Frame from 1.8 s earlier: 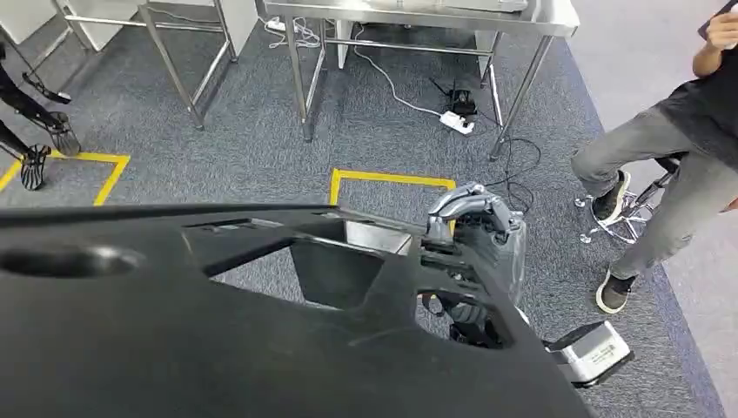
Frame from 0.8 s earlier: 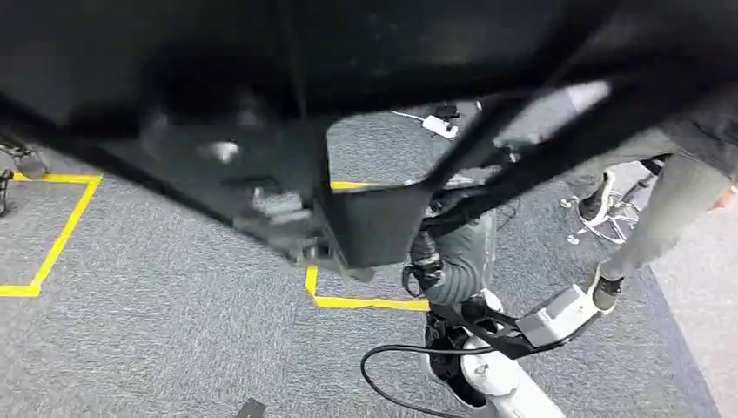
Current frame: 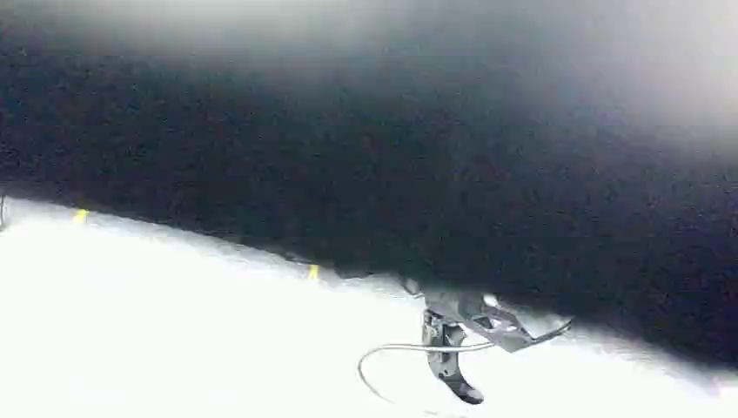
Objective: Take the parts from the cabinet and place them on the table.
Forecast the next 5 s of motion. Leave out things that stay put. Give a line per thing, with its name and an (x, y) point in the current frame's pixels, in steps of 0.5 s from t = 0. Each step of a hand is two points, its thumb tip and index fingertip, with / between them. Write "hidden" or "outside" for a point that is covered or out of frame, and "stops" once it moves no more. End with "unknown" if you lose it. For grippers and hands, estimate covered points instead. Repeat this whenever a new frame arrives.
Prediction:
black plastic panel with cutouts: (346, 144) (343, 132) (337, 121) (344, 139) (362, 194) (392, 241) (450, 292) (479, 309) (482, 306) stops
right robot hand: (424, 231)/(431, 202) (423, 228)/(430, 199) (420, 223)/(427, 194) (429, 225)/(433, 196) (428, 224)/(429, 198) (424, 222)/(421, 204) (423, 224)/(415, 210) stops
human hand on the right: outside outside outside outside outside outside (565, 10)/(583, 35) (570, 14)/(587, 40) (594, 34)/(610, 61) (659, 64)/(676, 94) (714, 85)/(726, 115)

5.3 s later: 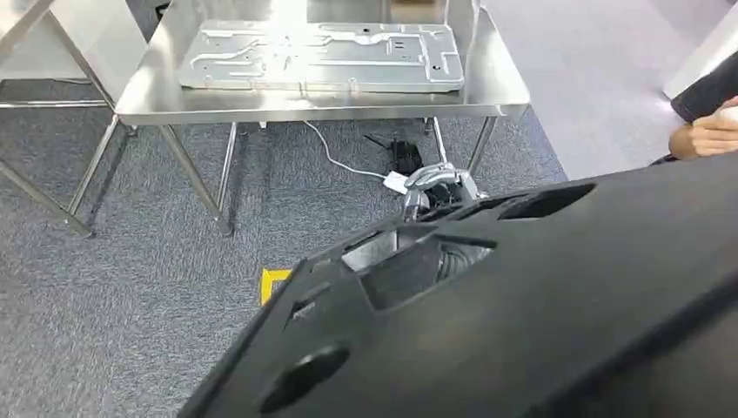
black plastic panel with cutouts: (484, 308) (487, 308) (484, 308) (484, 308) (482, 306) (486, 306) (463, 304) (433, 303) (404, 301) (379, 293) (428, 305)
right robot hand: (420, 225)/(409, 211) (417, 226)/(407, 212) (415, 226)/(405, 212) (416, 226)/(406, 212) (418, 225)/(409, 212) (419, 224)/(410, 210) (434, 220)/(426, 206) (453, 216)/(446, 200) (471, 211)/(465, 195) (498, 207)/(494, 190) (515, 202)/(512, 179)

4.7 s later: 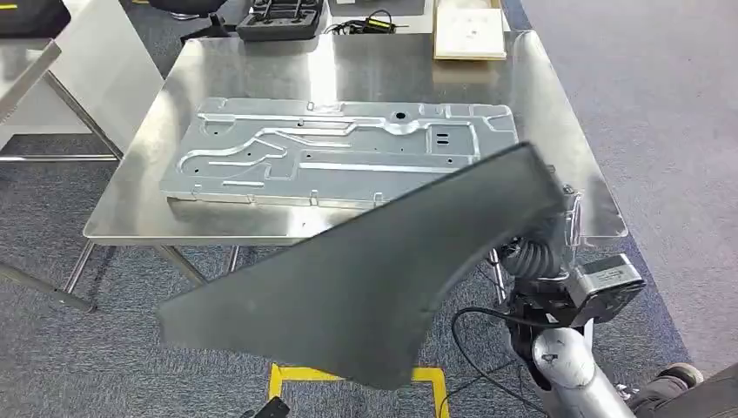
black plastic panel with cutouts: (375, 277) (464, 323) (467, 326) (467, 326) (468, 326) (468, 326) (467, 326) (461, 320) (445, 307) (428, 294) (439, 244)
right robot hand: (510, 204)/(507, 184) (518, 201)/(514, 177) (521, 201)/(518, 176) (519, 201)/(517, 177) (519, 203)/(515, 177) (519, 205)/(516, 180) (519, 207)/(516, 182) (522, 205)/(518, 179) (523, 202)/(519, 176) (524, 200)/(520, 173) (541, 201)/(540, 169)

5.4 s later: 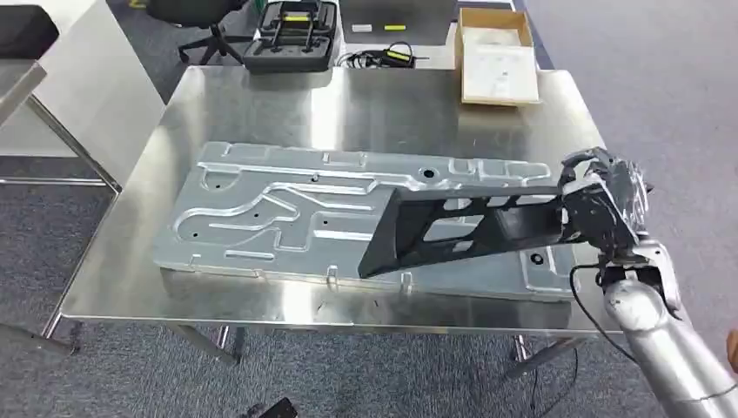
black plastic panel with cutouts: (467, 227) (490, 222) (498, 249) (509, 269) (533, 266) (577, 237) (634, 187) (660, 171) (652, 202) (628, 266) (616, 301)
right robot hand: (562, 204)/(564, 174) (583, 206)/(595, 177) (574, 202)/(623, 146) (576, 199)/(631, 138) (598, 194)/(633, 152) (619, 197)/(641, 164) (628, 213)/(648, 166) (642, 214)/(645, 173) (619, 217)/(599, 187) (554, 252)/(524, 222) (517, 289)/(482, 262)

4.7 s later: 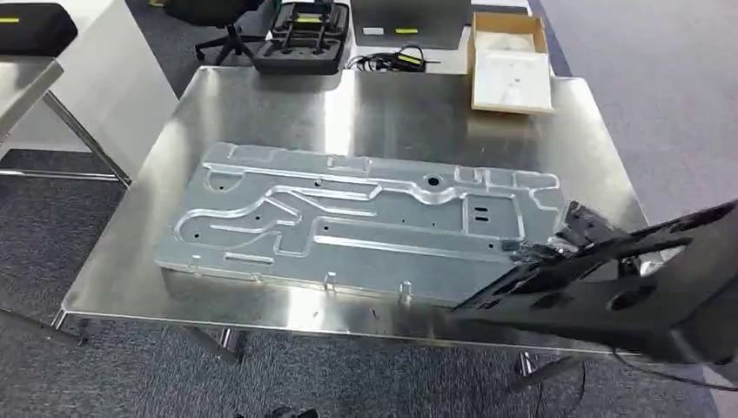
black plastic panel with cutouts: (623, 289) (611, 309) (605, 318) (614, 285) (637, 234) (647, 209) (652, 203) (653, 194) (658, 182) (660, 175) (663, 156)
right robot hand: (537, 275)/(505, 246) (503, 299)/(466, 272) (510, 294)/(468, 261) (529, 228)/(508, 189) (567, 175)/(565, 131) (586, 158)/(591, 112) (589, 153)/(594, 109) (612, 148)/(604, 106) (694, 140)/(637, 107) stops
human hand on the left: outside outside outside outside outside outside outside outside (518, 47)/(508, 95) (546, 82)/(525, 148) (544, 104)/(563, 127)

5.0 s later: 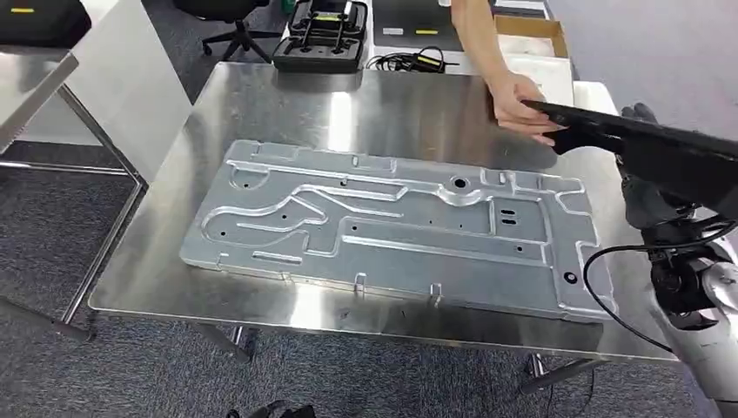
black plastic panel with cutouts: (663, 156) (652, 185) (589, 210) (526, 235) (510, 240) (500, 237) (496, 249) (479, 210) (458, 157) (453, 106) (457, 55)
right robot hand: (690, 141)/(641, 106) (675, 141)/(628, 114) (627, 157)/(631, 105) (579, 173)/(634, 95) (554, 184)/(618, 97) (542, 182)/(611, 94) (544, 183)/(607, 98) (554, 177)/(598, 111) (564, 168)/(587, 125) (564, 170)/(587, 124) (556, 179)/(595, 114)
human hand on the left: (544, 104)/(563, 127) (530, 133)/(545, 155) (549, 129)/(548, 152) (568, 124)/(551, 148) (573, 123)/(549, 148) (569, 122)/(547, 146) (574, 139)/(554, 161) (546, 140)/(544, 161) (510, 137)/(530, 157) (468, 105)/(487, 121) (421, 54)/(423, 66)

